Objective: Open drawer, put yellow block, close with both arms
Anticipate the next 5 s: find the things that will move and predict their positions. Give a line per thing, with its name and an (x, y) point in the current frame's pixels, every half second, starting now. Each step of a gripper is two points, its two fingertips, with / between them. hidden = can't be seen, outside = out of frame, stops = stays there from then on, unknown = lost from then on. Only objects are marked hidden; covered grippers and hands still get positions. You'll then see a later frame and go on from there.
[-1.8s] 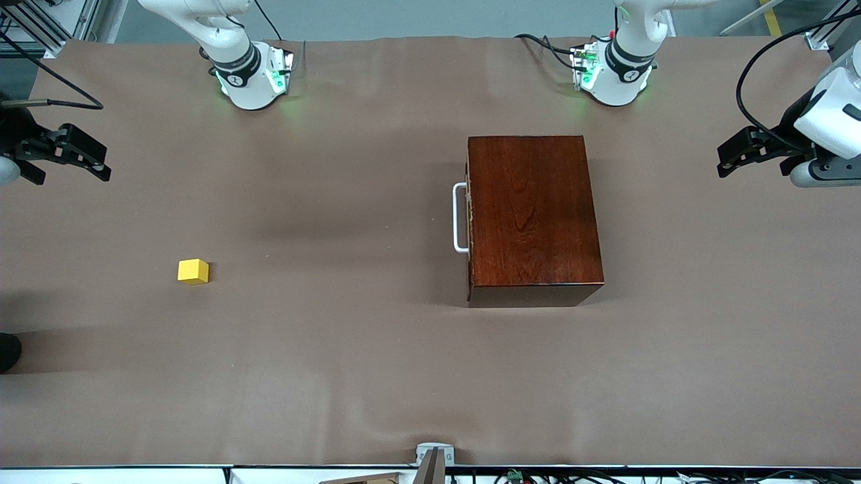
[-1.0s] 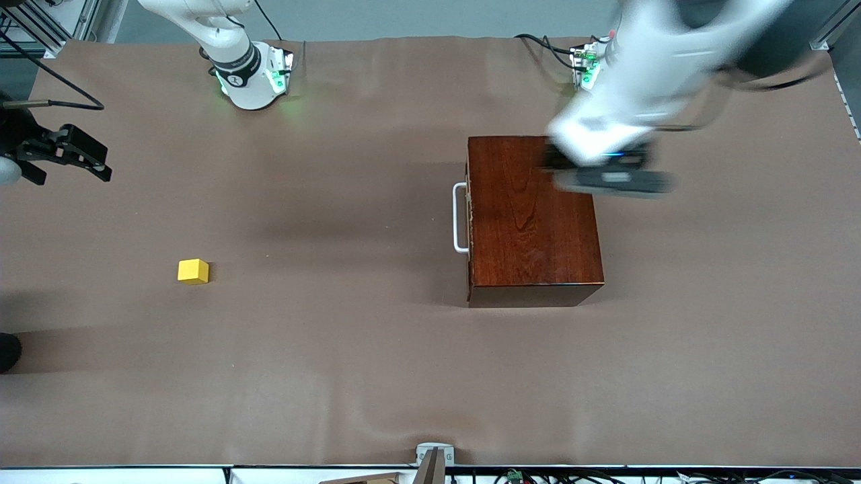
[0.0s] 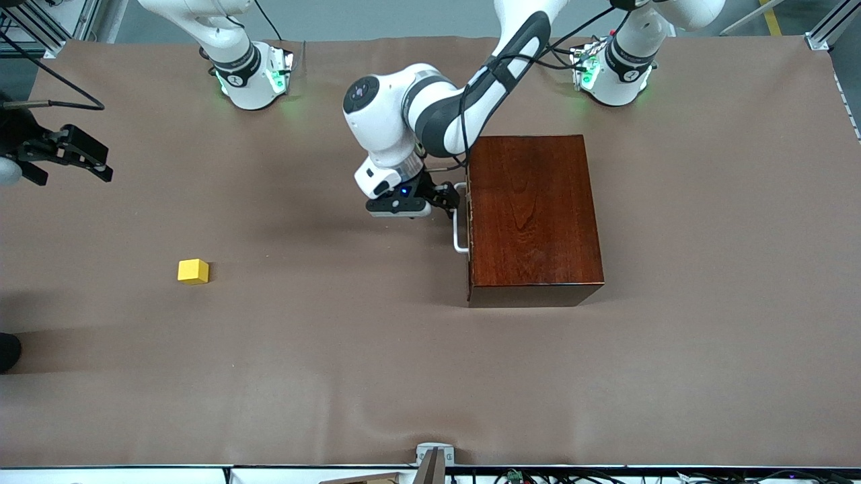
wooden drawer with white handle: (521, 219) (521, 219) (520, 219) (503, 219) (489, 220) (473, 221) stops
robot's left gripper: (415, 216)/(452, 215) (430, 222)/(464, 221) (425, 224)/(459, 222) (403, 223)/(438, 217) (389, 220)/(425, 213) (373, 220)/(409, 212) (364, 219)/(402, 211) (363, 218)/(405, 209) (489, 209)/(543, 194) (636, 212)/(695, 202) (708, 213)/(766, 205)
robot's right gripper: (49, 181)/(109, 177) (52, 184)/(111, 181) (64, 194)/(120, 190) (78, 215)/(131, 212) (95, 242)/(144, 240) (118, 264)/(163, 262) (119, 278)/(161, 278) (138, 286)/(177, 287) (145, 289)/(181, 292) (157, 283)/(192, 284) (166, 276)/(200, 276)

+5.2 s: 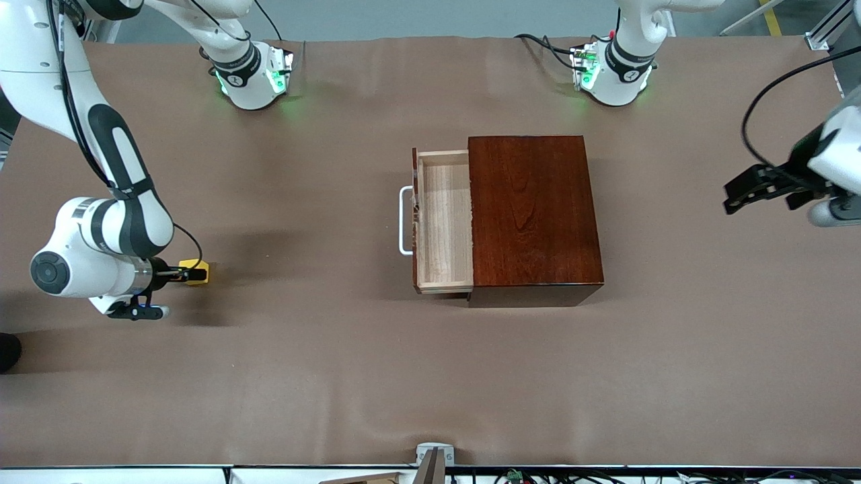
yellow block: (194, 272) (196, 273) (197, 272) (200, 261) (214, 238) (228, 216) (268, 188) (326, 174) (390, 178) (428, 194) (440, 200)
robot's left gripper: (730, 209)/(787, 205) (738, 173)/(796, 169) (732, 160)/(790, 158) (718, 163)/(776, 161) (703, 178)/(760, 178) (707, 185)/(764, 184) (706, 190)/(763, 189) (717, 194)/(774, 191) (714, 194)/(771, 192) (709, 198)/(766, 196) (705, 199)/(761, 198)
robot's right gripper: (170, 274)/(202, 274) (181, 272)/(200, 272) (180, 274)/(199, 274) (181, 265)/(202, 266) (194, 246)/(216, 250) (209, 215)/(233, 223) (248, 180)/(271, 193) (312, 164)/(329, 182) (381, 171)/(392, 193) (426, 184)/(430, 206) (444, 189)/(446, 211)

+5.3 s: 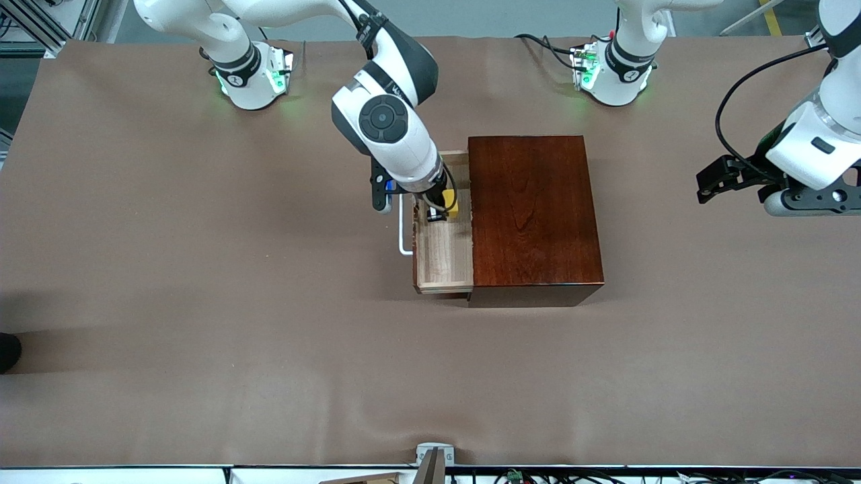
wooden drawer with white handle: (467, 221) (467, 221) (467, 221) (467, 221) (467, 221) (467, 221) (467, 221) (473, 221) (500, 220) (521, 219) (521, 219)
robot's left gripper: (701, 199)/(758, 198) (693, 199)/(748, 199) (690, 198)/(745, 198) (665, 197)/(719, 195) (524, 204)/(574, 198) (399, 234)/(439, 218) (342, 243)/(374, 225) (364, 248)/(391, 225) (408, 255)/(430, 226) (429, 257)/(448, 226) (466, 231)/(503, 200)
robot's right gripper: (442, 192)/(444, 214) (439, 196)/(441, 217) (437, 190)/(440, 226) (420, 192)/(422, 233) (381, 204)/(383, 250) (319, 210)/(325, 258) (242, 212)/(261, 256) (164, 215)/(195, 248) (94, 208)/(136, 228) (61, 211)/(112, 216) (45, 204)/(99, 203)

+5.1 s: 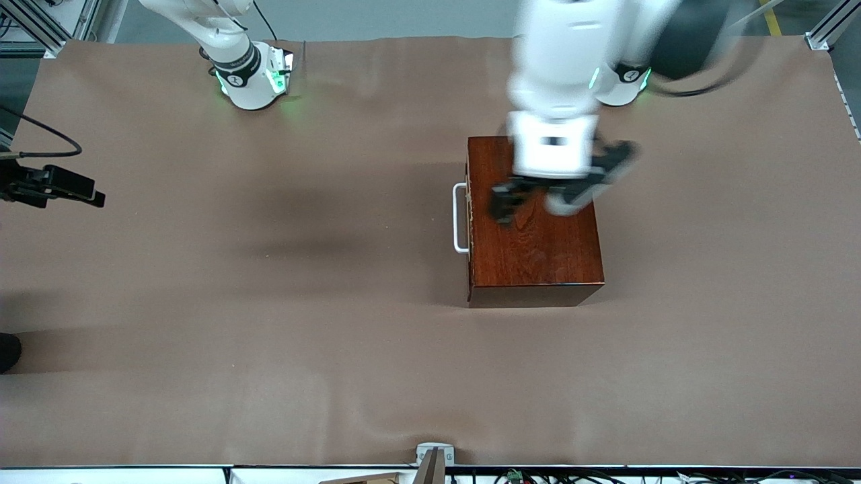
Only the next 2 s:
robot's left gripper: (509, 226)/(549, 196) (690, 254)/(739, 232) (748, 244)/(803, 236) (731, 205)/(782, 203) (718, 168)/(771, 167)
robot's right gripper: (49, 202)/(102, 201) (55, 200)/(109, 196) (62, 189)/(118, 182) stops

